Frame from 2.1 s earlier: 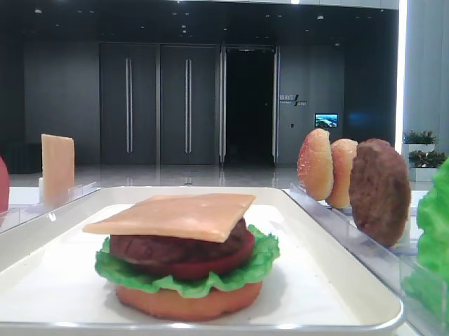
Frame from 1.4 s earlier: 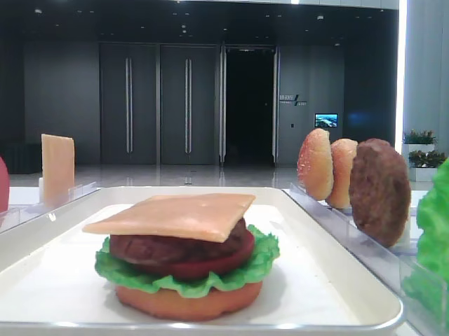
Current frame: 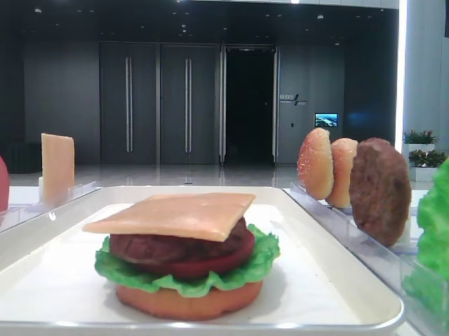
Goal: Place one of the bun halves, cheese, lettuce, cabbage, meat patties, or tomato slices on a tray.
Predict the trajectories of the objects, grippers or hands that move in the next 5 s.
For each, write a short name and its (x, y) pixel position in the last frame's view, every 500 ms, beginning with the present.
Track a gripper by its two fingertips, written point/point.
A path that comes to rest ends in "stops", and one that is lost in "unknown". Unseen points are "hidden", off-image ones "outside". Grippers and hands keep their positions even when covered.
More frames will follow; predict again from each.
sesame top bun: (315, 165) (315, 165) (315, 165) (315, 165) (315, 165) (315, 165) (315, 165) (315, 165) (315, 165) (317, 164) (319, 154)
black robot gripper: outside (422, 67)/(448, 76) (389, 63)/(428, 72) (323, 57)/(376, 66) (302, 65)/(358, 75) (290, 90)/(344, 99) (279, 114)/(332, 122) (280, 131)/(334, 139) (279, 141)/(333, 148) (306, 147)/(335, 146) (308, 136)/(334, 134)

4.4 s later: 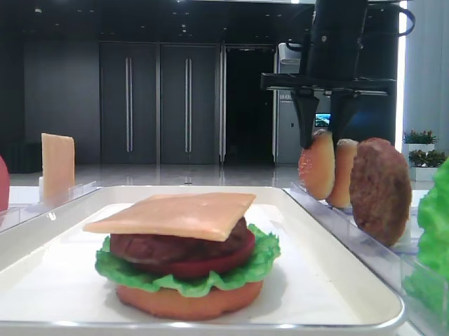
sesame top bun: (317, 165) (319, 158) (312, 113) (322, 74) (342, 20) (342, 10) (256, 15) (195, 34) (184, 79) (172, 124) (166, 152)
black robot gripper: (306, 148)/(335, 147) (308, 140)/(335, 138) (302, 94)/(329, 91) (311, 53)/(341, 49) outside outside outside outside outside (173, 88)/(221, 110) (170, 94)/(220, 116)

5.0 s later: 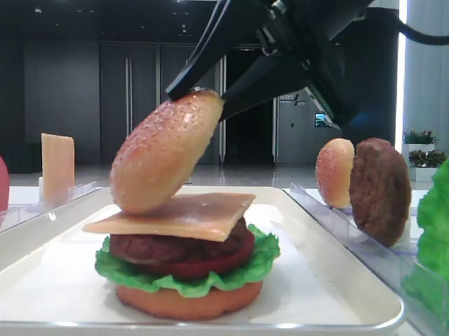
sesame top bun: (166, 152) (160, 160) (157, 160) (163, 164) (170, 167) (176, 170) (184, 181) (191, 190) stops
black robot gripper: (170, 94)/(220, 116) (166, 104)/(212, 126) (164, 104)/(209, 127) (161, 98)/(217, 140) (157, 92)/(225, 153) (154, 86)/(233, 166) (176, 83)/(256, 155) (181, 69)/(258, 138) (212, 43)/(286, 100) (281, 22)/(350, 60) (351, 0)/(414, 21)

